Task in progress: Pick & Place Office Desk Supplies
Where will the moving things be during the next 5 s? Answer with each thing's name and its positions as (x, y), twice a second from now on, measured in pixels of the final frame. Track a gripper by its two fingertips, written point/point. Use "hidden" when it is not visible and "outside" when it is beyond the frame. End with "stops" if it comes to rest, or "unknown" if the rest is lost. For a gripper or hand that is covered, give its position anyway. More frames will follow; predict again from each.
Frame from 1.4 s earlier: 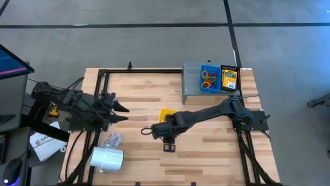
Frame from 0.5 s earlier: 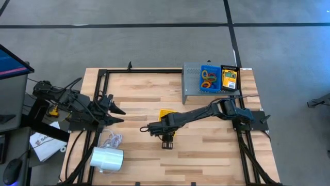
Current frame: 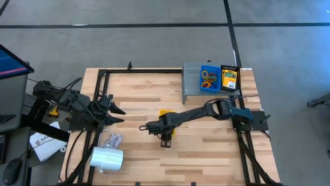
yellow basket with rubber bands: (167, 122) (167, 122) (167, 122) (169, 113) (174, 96) (182, 86) (189, 82) (190, 79) (191, 78) (192, 79) (192, 80)
robot's left gripper: (126, 114)/(124, 120) (126, 114)/(124, 120) (126, 114)/(124, 120) (126, 114)/(124, 120) (126, 112)/(125, 119) (126, 111)/(125, 118) (127, 108)/(126, 115) (127, 105)/(127, 112) stops
robot's right gripper: (166, 137)/(167, 133) (168, 136)/(168, 135) (168, 137)/(168, 137) (167, 128)/(167, 128) (174, 110)/(174, 110) (183, 99)/(183, 99) (187, 97)/(187, 97) (188, 92)/(188, 92) (189, 90)/(189, 90) (190, 92)/(190, 92) (190, 94)/(190, 94)

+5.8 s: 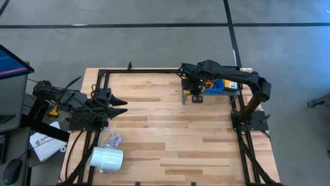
robot's left gripper: (128, 103)/(128, 109) (128, 104)/(128, 110) (128, 104)/(128, 110) (128, 104)/(128, 110) (126, 102)/(126, 108) (121, 96)/(122, 102) (124, 97)/(126, 102) (128, 101)/(129, 105) (128, 101)/(130, 105) (129, 104)/(131, 108) (129, 104)/(131, 108)
robot's right gripper: (192, 94)/(192, 94) (192, 93)/(192, 93) (193, 95)/(193, 92) (191, 92)/(192, 87) (191, 90)/(192, 84) (201, 83)/(202, 79) (211, 99)/(211, 96) (208, 115)/(207, 112) (212, 118)/(210, 115) (211, 120)/(209, 117) (209, 122)/(207, 118)

